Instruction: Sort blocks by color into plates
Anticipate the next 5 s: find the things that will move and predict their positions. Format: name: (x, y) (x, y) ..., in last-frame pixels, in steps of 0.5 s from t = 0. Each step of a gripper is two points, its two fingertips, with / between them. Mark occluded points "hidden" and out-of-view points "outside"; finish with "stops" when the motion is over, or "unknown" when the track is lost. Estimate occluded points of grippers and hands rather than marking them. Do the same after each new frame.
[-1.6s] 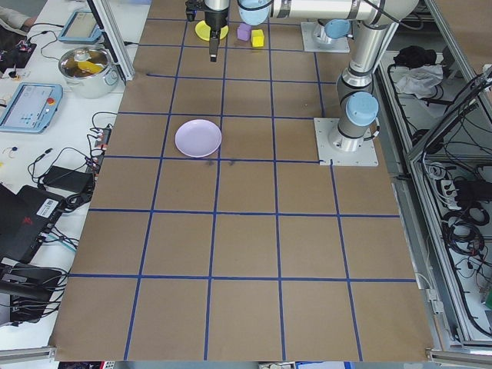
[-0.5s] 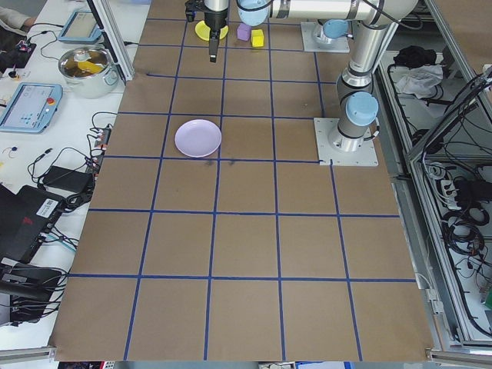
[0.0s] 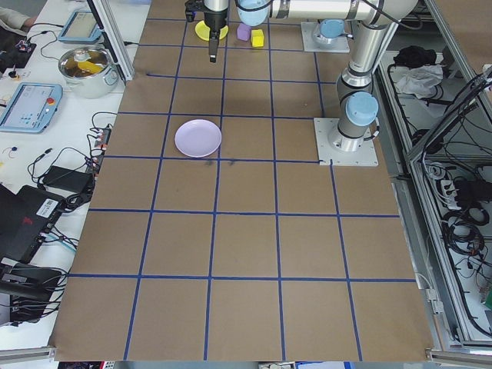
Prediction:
yellow block: (258, 38) (258, 38) (258, 38) (257, 37) (247, 27) (236, 17) (226, 22) (215, 27) (210, 29) stops
right gripper: outside outside outside (260, 40)/(258, 34) (248, 29)/(247, 23) (237, 19)/(236, 13) (226, 24)/(225, 18) (215, 29)/(215, 23) (218, 31)/(218, 25) (231, 31)/(232, 25) (240, 31)/(241, 26)

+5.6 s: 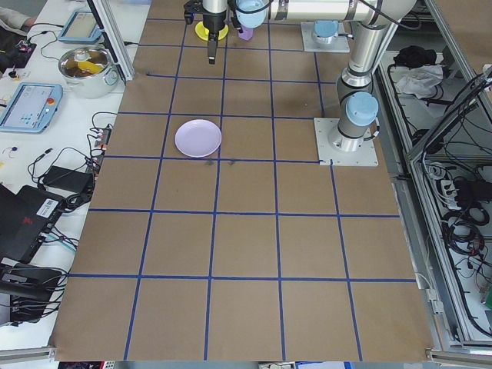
purple block: (245, 32) (240, 32) (238, 43) (239, 66) (240, 83) stops
left gripper: (211, 64)/(212, 59) (211, 64)/(212, 59) (211, 65)/(212, 60) (211, 66)/(212, 61) (211, 67)/(212, 62) (212, 67)/(212, 62) (213, 68)/(213, 62) (217, 67)/(217, 61) (223, 66)/(223, 60) (229, 73)/(229, 67) (236, 80)/(235, 74)
right gripper: (241, 33)/(242, 28) (237, 33)/(238, 27) (235, 44)/(237, 38) (237, 66)/(238, 61) (238, 82)/(238, 77) outside outside outside outside outside outside

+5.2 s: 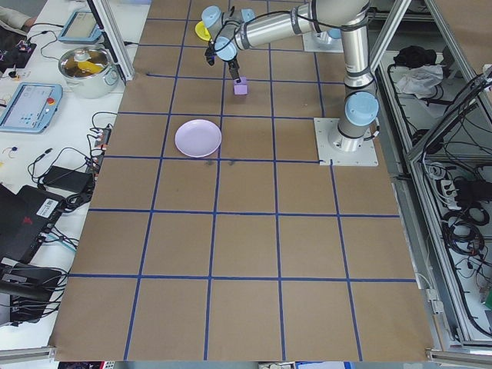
purple block: (240, 85) (240, 85) (236, 84) (229, 81) (222, 78) (206, 98) (192, 121) (190, 131) (189, 138) stops
left gripper: (238, 83)/(238, 77) (239, 87)/(238, 80) (235, 88)/(234, 81) (227, 85)/(226, 78) (219, 81)/(218, 75) (201, 102)/(202, 96) (187, 123)/(188, 117) (186, 131)/(189, 126) (187, 128)/(190, 123) (191, 103)/(193, 96) (197, 84)/(198, 78)

